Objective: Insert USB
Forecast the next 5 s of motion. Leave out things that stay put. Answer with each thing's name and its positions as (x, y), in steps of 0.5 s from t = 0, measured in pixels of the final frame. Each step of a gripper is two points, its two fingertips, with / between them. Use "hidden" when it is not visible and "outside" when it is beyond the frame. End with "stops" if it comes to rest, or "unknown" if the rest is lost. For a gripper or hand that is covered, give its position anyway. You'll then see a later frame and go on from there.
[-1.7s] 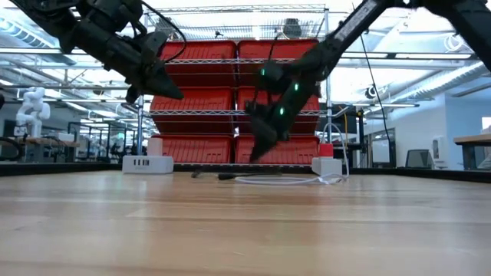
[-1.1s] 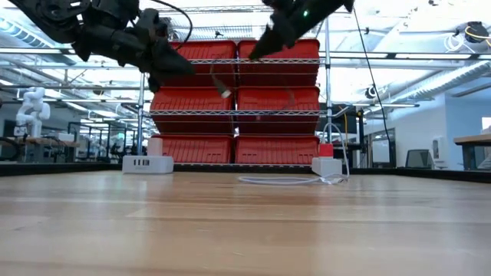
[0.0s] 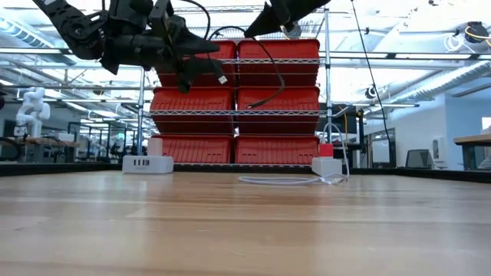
black USB cable: (254, 58) (253, 50) (232, 77) (202, 118) (194, 126) (193, 130) (192, 131) (192, 132) (194, 134) stops
robot's left gripper: (222, 63)/(219, 49) (221, 59)/(221, 58) (199, 78)/(199, 78) (177, 104)/(177, 104) (164, 111)/(164, 110) (163, 126)/(164, 126) (158, 127)/(158, 127) (157, 128)/(157, 128) (158, 134)/(158, 134) stops
robot's right gripper: (245, 34)/(245, 34) (249, 26)/(249, 26) (250, 25)/(252, 26) (251, 31)/(254, 32) stops

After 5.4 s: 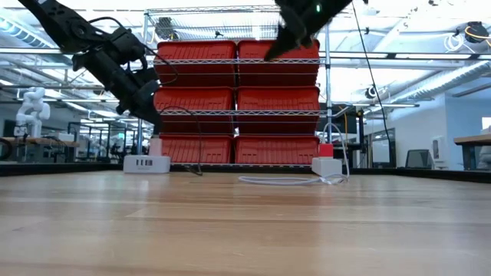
black USB cable: (193, 134) (192, 133) (192, 128) (193, 115) (195, 101) (204, 83) (203, 81) (203, 81) (199, 84) (187, 93) (185, 89)
robot's left gripper: (161, 125)/(161, 125) (156, 132)/(157, 132) (162, 123)/(162, 123) (173, 107)/(174, 107) (199, 73)/(199, 73) (206, 53)/(206, 52) (209, 49)/(210, 48) (210, 46)/(211, 45) (211, 36)/(211, 34) (211, 32)/(210, 20) (202, 15)/(196, 5)
robot's right gripper: (264, 57)/(266, 57) (267, 87)/(269, 87) (264, 82)/(265, 82) (264, 82)/(265, 82) (235, 66)/(244, 68) (208, 61)/(218, 55) (204, 57)/(214, 51) (209, 55)/(211, 53) (209, 49)/(211, 49) (202, 44)/(203, 45) (201, 2)/(201, 5)

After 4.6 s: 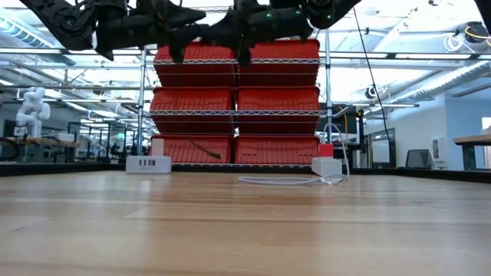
black USB cable: (184, 96) (185, 87) (186, 77) (184, 80) (180, 90) (169, 103) (134, 118) (120, 135) (118, 139) stops
robot's left gripper: (209, 27)/(206, 16) (202, 13)/(196, 2) (210, 3)/outside outside (210, 8)/(209, 7) (204, 43)/(204, 43) (177, 76)/(177, 76) (164, 112)/(164, 112) (160, 117)/(161, 117) (164, 122)/(165, 122) (163, 120)/(164, 120)
robot's right gripper: (200, 36)/(201, 38) outside/(201, 3) (201, 1)/(200, 4) (201, 1)/(200, 4) (210, 32)/(209, 44) (245, 63)/(246, 71) (252, 100)/(255, 107) (246, 96)/(248, 104) stops

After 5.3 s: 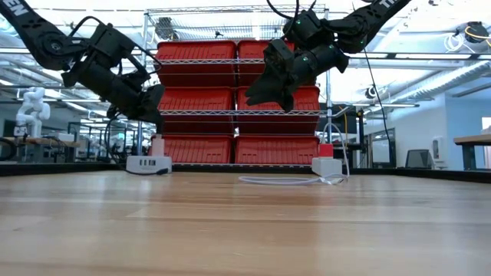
robot's left gripper: (162, 122)/(163, 122) (162, 122)/(162, 122) (161, 121)/(161, 121) (161, 122)/(162, 122) (162, 121)/(162, 121) (161, 122)/(162, 122) (162, 122)/(162, 122) (162, 122)/(162, 122) (169, 128)/(169, 128) (166, 135)/(166, 135) (166, 135)/(167, 135)

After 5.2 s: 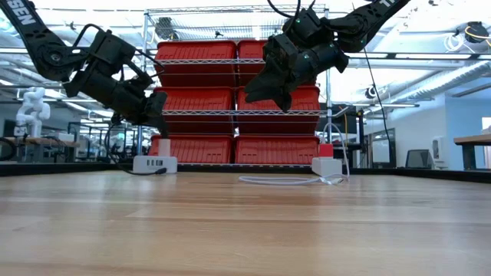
white USB charger: (164, 147) (164, 147) (166, 147) (167, 147) (167, 147) (167, 147) (168, 147) (173, 148) stops
robot's left gripper: (167, 135)/(167, 135) (166, 136)/(168, 136) (169, 135)/(172, 135) (166, 135)/(172, 135) (164, 126)/(169, 125) (168, 125)/(169, 124) (167, 127)/(171, 126) (174, 127)/(176, 127) (172, 127)/(176, 126) (171, 131)/(176, 131) (175, 128)/(179, 128)

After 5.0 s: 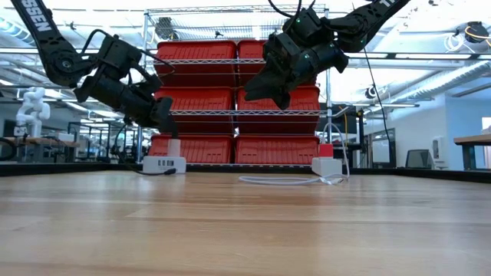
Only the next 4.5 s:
black USB cable: (132, 143) (132, 146) (141, 145) (145, 144) (147, 144) (149, 144) (152, 144) (156, 144) (161, 143) (161, 143)
white power strip: (164, 165) (165, 165) (170, 165) (171, 165) (172, 165) (172, 165) (173, 165) (176, 165) stops
white USB charger: (174, 148) (174, 148) (181, 148) (182, 148) (182, 148) (183, 148) (184, 148) (187, 148) stops
robot's left gripper: (175, 128)/(179, 128) (176, 138)/(179, 138) (182, 134)/(187, 134) (183, 129)/(190, 127) (185, 130)/(186, 130) (184, 129)/(186, 129) (183, 126)/(190, 125) (194, 137)/(198, 137) (192, 128)/(200, 127) (194, 129)/(196, 129)

